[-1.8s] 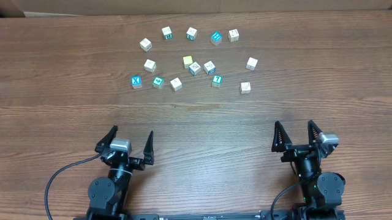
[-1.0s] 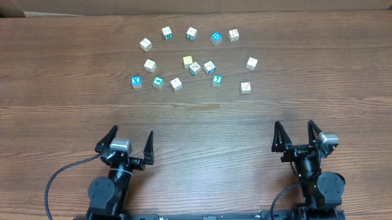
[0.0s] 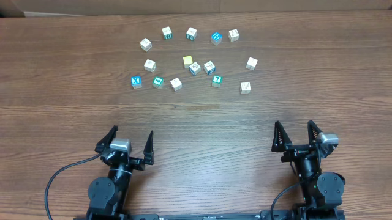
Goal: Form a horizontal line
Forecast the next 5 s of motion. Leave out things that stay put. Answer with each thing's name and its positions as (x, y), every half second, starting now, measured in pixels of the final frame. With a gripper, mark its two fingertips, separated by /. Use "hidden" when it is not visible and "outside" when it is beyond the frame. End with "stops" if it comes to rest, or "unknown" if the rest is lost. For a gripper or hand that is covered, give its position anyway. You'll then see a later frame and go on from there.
robot's left gripper: (117, 127)/(149, 132) (117, 127)/(149, 132) (117, 127)/(149, 132) (117, 127)/(149, 132) (110, 118)/(146, 125) (77, 98)/(126, 110) (83, 17)/(134, 30) (114, 11)/(153, 19) stops

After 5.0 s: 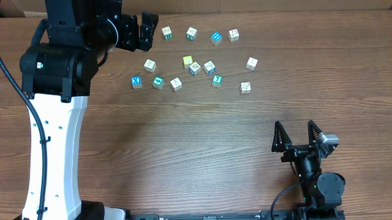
robot's left gripper: (114, 10)/(153, 19) (114, 10)/(153, 19) (114, 10)/(153, 19) (114, 10)/(153, 19) (120, 20)/(149, 27) (136, 30)/(136, 30) (142, 49)/(148, 49) (137, 59)/(158, 58) (145, 71)/(161, 69) (148, 80)/(162, 80) (148, 80)/(162, 80)

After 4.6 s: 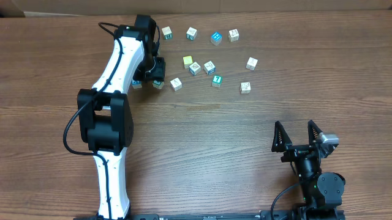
wooden block with green 4: (158, 82) (158, 82) (158, 82) (159, 82) (159, 83) (158, 85) (163, 92) (179, 104) (182, 110) (180, 116) (179, 126)
robot's left gripper: (147, 80)/(162, 80) (149, 81)/(163, 81) (152, 81)/(164, 82) (155, 81)/(163, 82) (156, 80)/(163, 80) (154, 85)/(161, 85) (161, 90)/(168, 90) (177, 101)/(183, 101) (179, 105)/(185, 105) (176, 113)/(183, 113) (176, 122)/(182, 122)

